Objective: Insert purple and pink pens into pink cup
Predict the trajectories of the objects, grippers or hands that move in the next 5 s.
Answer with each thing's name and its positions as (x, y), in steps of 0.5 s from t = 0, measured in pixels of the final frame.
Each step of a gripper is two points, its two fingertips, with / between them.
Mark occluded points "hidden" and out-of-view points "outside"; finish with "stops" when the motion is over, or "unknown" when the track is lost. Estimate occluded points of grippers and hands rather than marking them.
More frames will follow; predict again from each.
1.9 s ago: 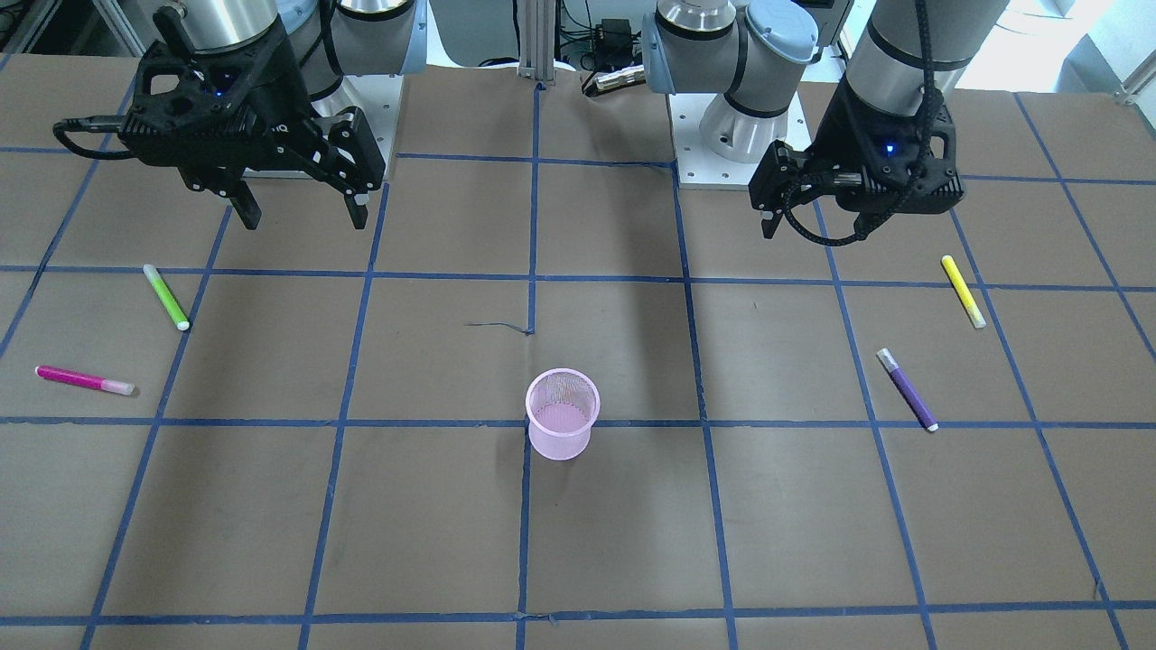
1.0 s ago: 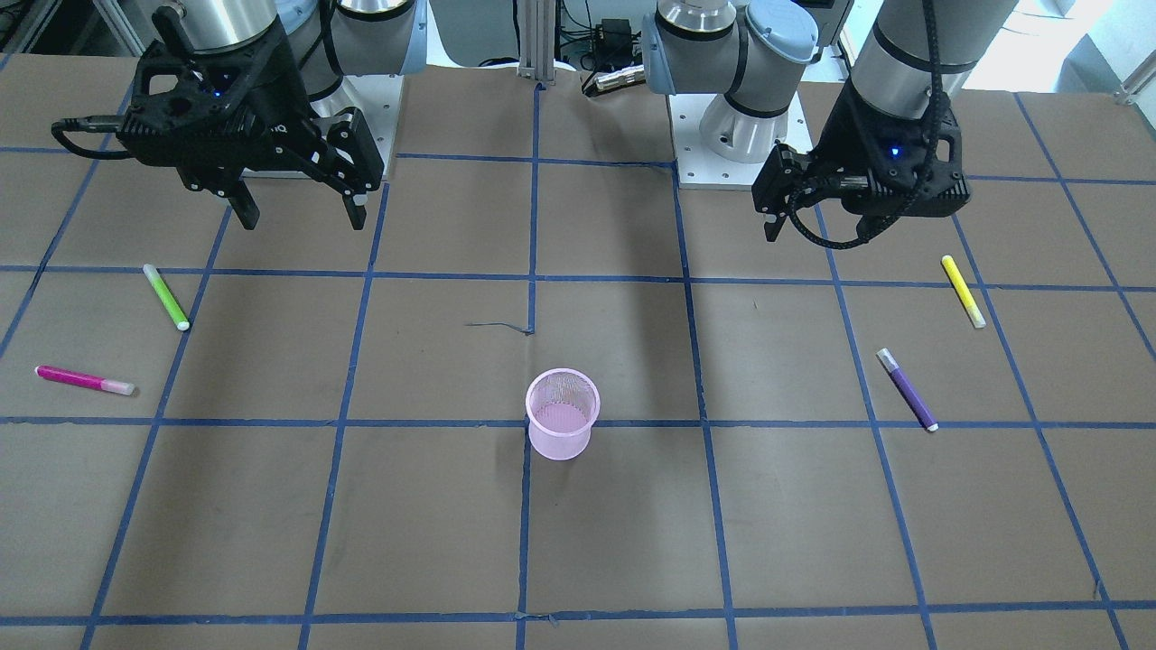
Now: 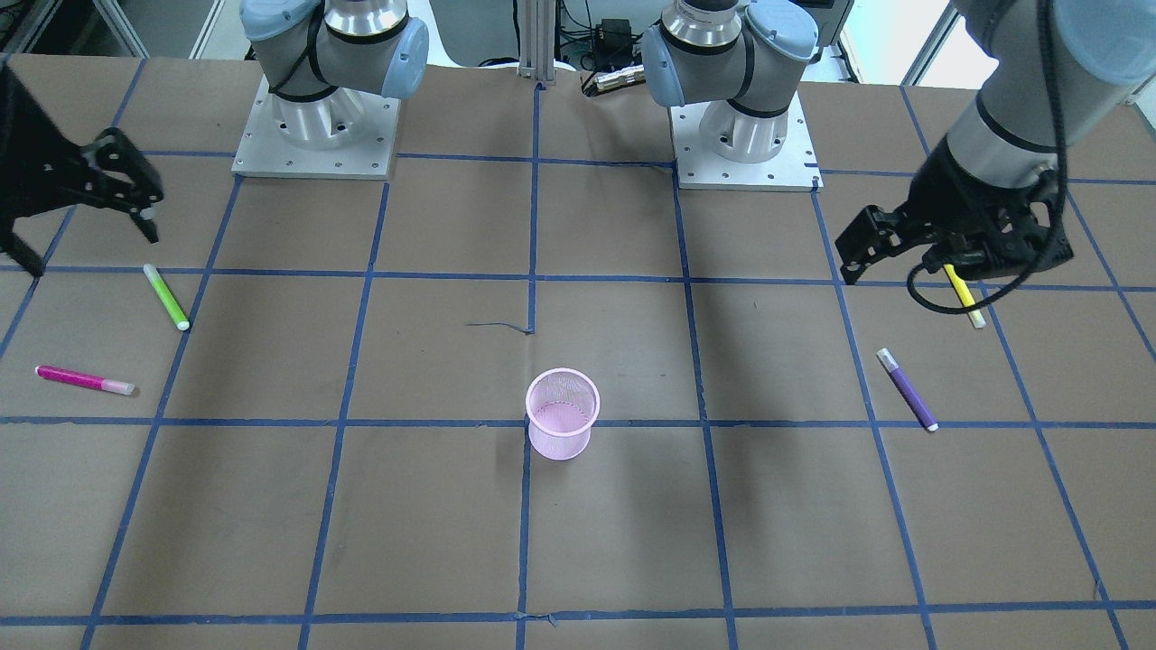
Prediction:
pink pen: (85, 381) (85, 381) (85, 381) (85, 381) (85, 381) (85, 381) (82, 380) (79, 380) (80, 379) (270, 370) (451, 362)
purple pen: (907, 390) (907, 390) (907, 390) (907, 390) (907, 390) (907, 390) (907, 391) (908, 391) (909, 392) (923, 398) (936, 405)
robot's left gripper: (919, 269)/(844, 278) (969, 335)/(905, 354) (972, 384)/(914, 403) (976, 403)/(922, 422) (959, 412)/(908, 430) (950, 413)/(902, 432) (942, 417)/(902, 433) (929, 428)/(919, 432) (942, 432)/(933, 436) (980, 443)/(970, 447) (970, 451)/(959, 454)
robot's right gripper: (152, 238)/(46, 268) (10, 270)/outside (14, 331)/outside (54, 356)/(15, 417) (68, 359)/(37, 414) (69, 376)/(56, 402) (67, 381)/(61, 392) (37, 376)/(29, 388) (64, 368)/(54, 382) (261, 349)/(253, 364) (448, 346)/(446, 358)

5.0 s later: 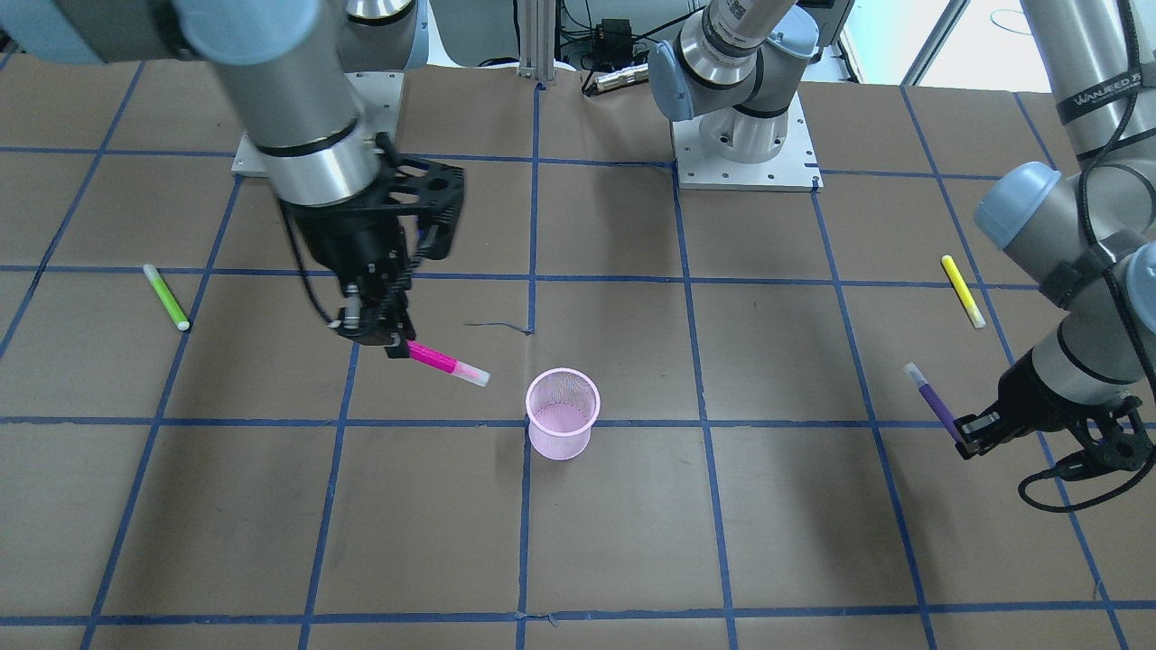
pink pen: (443, 361) (530, 369) (546, 377) (555, 385) (564, 395) (566, 402) (564, 406) stops
purple pen: (936, 404) (936, 406) (926, 416) (913, 426) (897, 432) (847, 440) (773, 448) (700, 456) (659, 443) (625, 427) (602, 418)
robot's left gripper: (970, 451)/(959, 454) (971, 452)/(960, 456) (971, 456)/(959, 459) (950, 474)/(938, 477) (937, 479)/(925, 482) (914, 482)/(902, 485) (847, 490)/(834, 494) (717, 489)/(703, 493) (633, 458)/(619, 461) (611, 443)/(598, 447) (618, 439)/(606, 443)
robot's right gripper: (435, 344)/(432, 357) (527, 360)/(528, 371) (538, 371)/(539, 382) (544, 375)/(545, 386) (547, 370)/(550, 393) (503, 368)/(501, 398) (405, 348)/(388, 380) (323, 295)/(289, 325) (321, 260)/(271, 280) (323, 245)/(272, 255) (328, 244)/(275, 252)

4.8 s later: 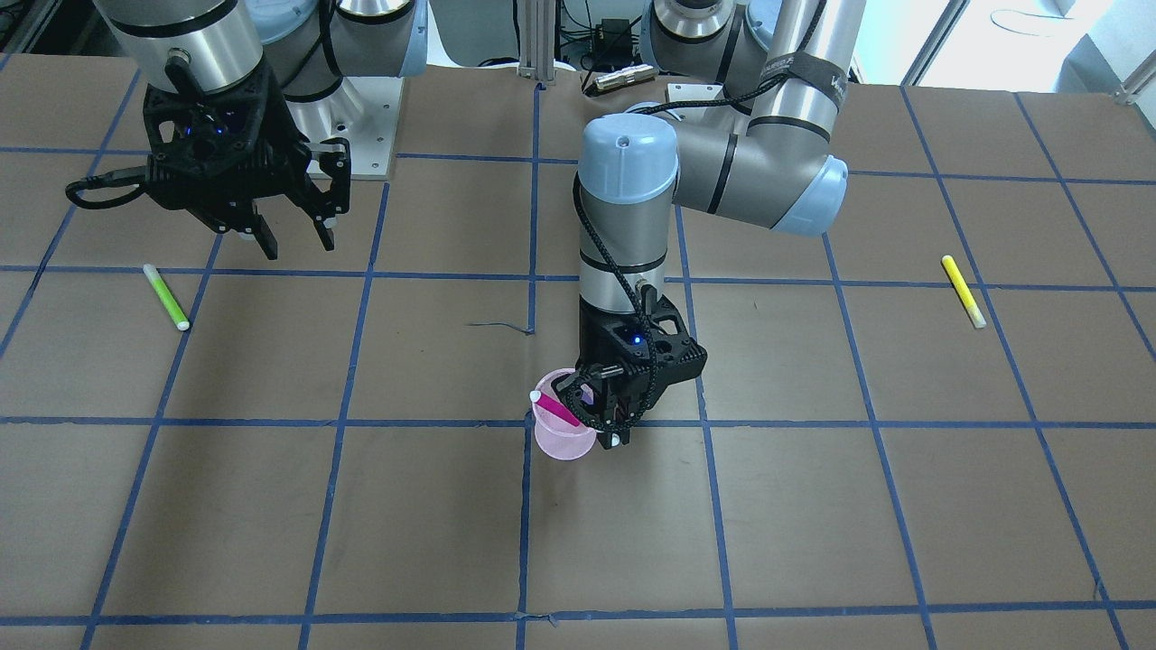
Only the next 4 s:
robot's left gripper: (618, 441)/(605, 445) (617, 437)/(605, 441) (615, 436)/(602, 439) (631, 430)/(585, 444) (652, 429)/(579, 449) (744, 408)/(666, 427) (814, 337)/(736, 350) (818, 277)/(739, 282) (819, 249)/(738, 245)
robot's right gripper: (329, 244)/(276, 252) (318, 236)/(265, 242) (329, 235)/(250, 239) (335, 236)/(239, 237) (331, 236)/(235, 233) (329, 233)/(232, 231) (333, 228)/(235, 227) (346, 232)/(251, 234) (349, 235)/(254, 237)

